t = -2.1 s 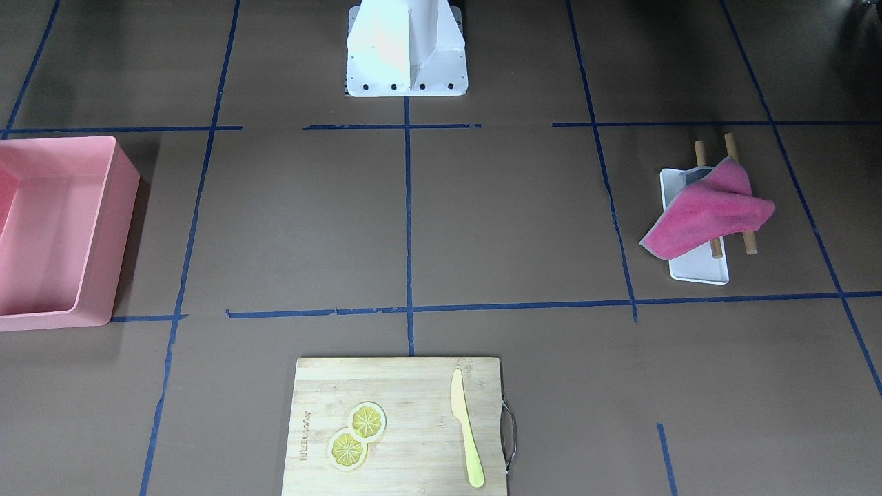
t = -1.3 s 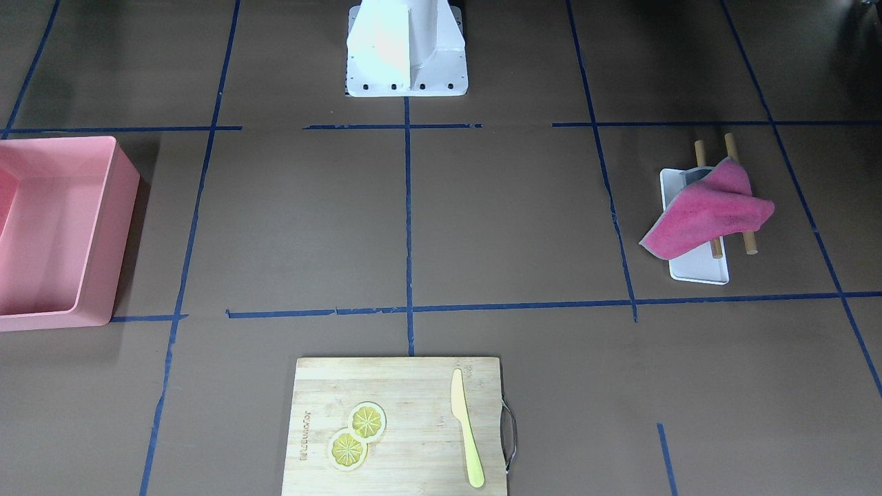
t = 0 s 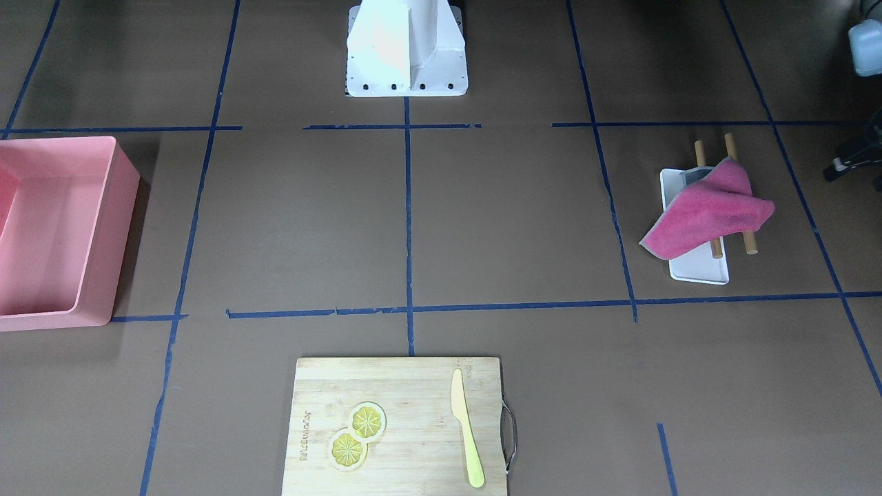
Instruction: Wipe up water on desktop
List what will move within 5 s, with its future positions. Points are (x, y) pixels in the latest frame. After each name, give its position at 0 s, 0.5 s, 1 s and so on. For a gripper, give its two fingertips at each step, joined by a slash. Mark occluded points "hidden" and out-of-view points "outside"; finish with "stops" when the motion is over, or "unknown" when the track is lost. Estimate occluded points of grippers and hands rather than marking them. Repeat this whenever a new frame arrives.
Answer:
pink cloth: (707, 212) (707, 212) (707, 212) (707, 212) (706, 210) (696, 209) (621, 209) (497, 210) (458, 210) (418, 211) (400, 202)
robot's left gripper: (875, 186)/(829, 177) (806, 204)/(761, 195) (775, 207)/(736, 197) (761, 209)/(736, 203) (744, 205)/(743, 205) (717, 193)/(715, 192) (616, 193)/(615, 193) (509, 196)/(507, 196) (452, 201)/(451, 202) (428, 198)/(427, 199) (408, 186)/(407, 186)
robot's right gripper: outside outside outside outside outside outside outside (99, 233)/(43, 260) (245, 192)/(194, 221) (347, 159)/(301, 190) (387, 144)/(342, 174)

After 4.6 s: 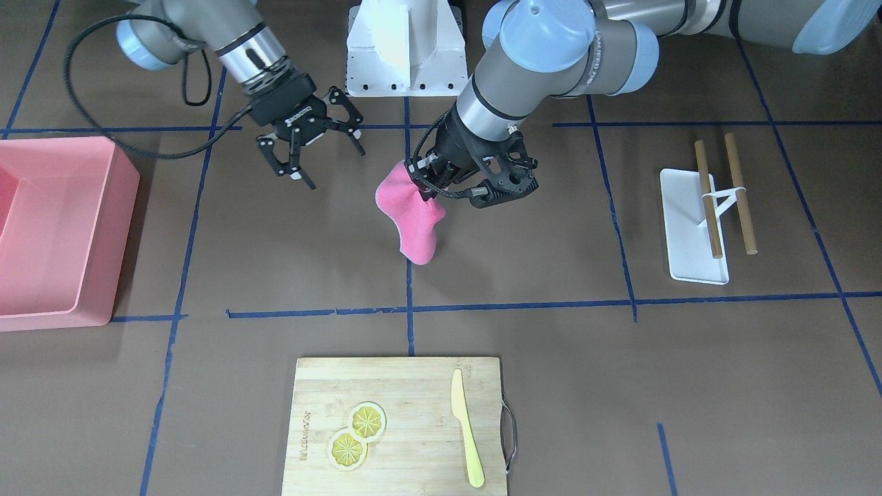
pink cloth: (409, 211) (397, 199) (385, 187) (376, 177) (378, 174) (344, 177) (311, 179) (288, 187) (273, 198) (263, 209) (342, 207)
robot's left gripper: (424, 196)/(423, 196) (403, 183)/(402, 183) (387, 169)/(386, 170) (376, 153)/(375, 153) (374, 149)/(373, 149) (383, 143)/(367, 145) (438, 149)/(400, 152) (507, 171)/(470, 175) (603, 192)/(565, 194) (672, 199)/(632, 199) (755, 201)/(711, 200)
robot's right gripper: (361, 154)/(316, 186) (390, 142)/(345, 172) (400, 144)/(355, 172) (400, 147)/(357, 173) (394, 157)/(368, 172) (378, 166)/(374, 168) (330, 166)/(326, 167) (248, 183)/(244, 183) (205, 207)/(200, 207) (290, 213)/(286, 213) (378, 206)/(374, 205)

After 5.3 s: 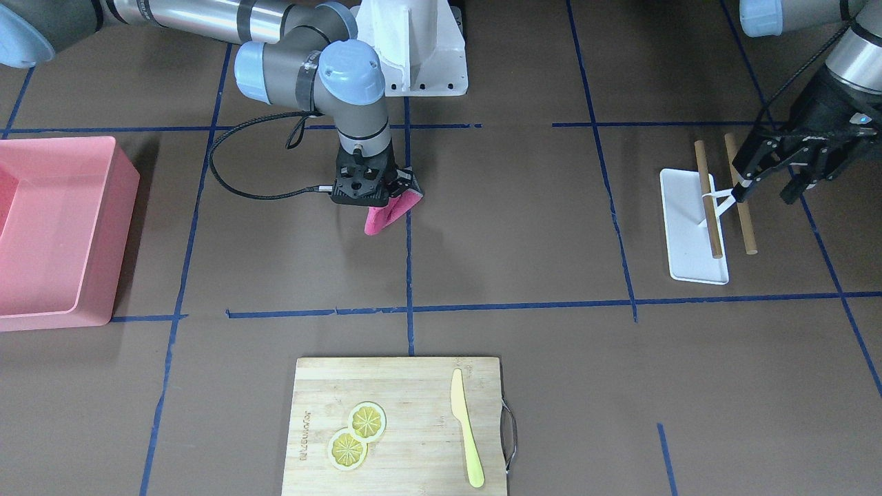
pink cloth: (391, 205) (356, 203) (321, 200) (293, 198) (288, 195) (283, 193) (230, 192) (107, 192) (6, 196) (9, 213) (12, 230)
robot's left gripper: (784, 200)/(738, 199) (827, 198)/(777, 195) (849, 193)/(797, 190) (851, 192)/(799, 189) (852, 193)/(799, 190) (851, 194)/(798, 191) (851, 194)/(797, 190) (852, 193)/(798, 189) (852, 191)/(797, 188) (859, 178)/(801, 174) outside/(865, 170)
robot's right gripper: (380, 203)/(376, 203) (285, 198)/(281, 198) (235, 202)/(231, 203) (308, 196)/(304, 196) (372, 192)/(369, 192) (333, 189)/(329, 189) (223, 190)/(219, 190) (55, 189)/(50, 189) outside outside outside

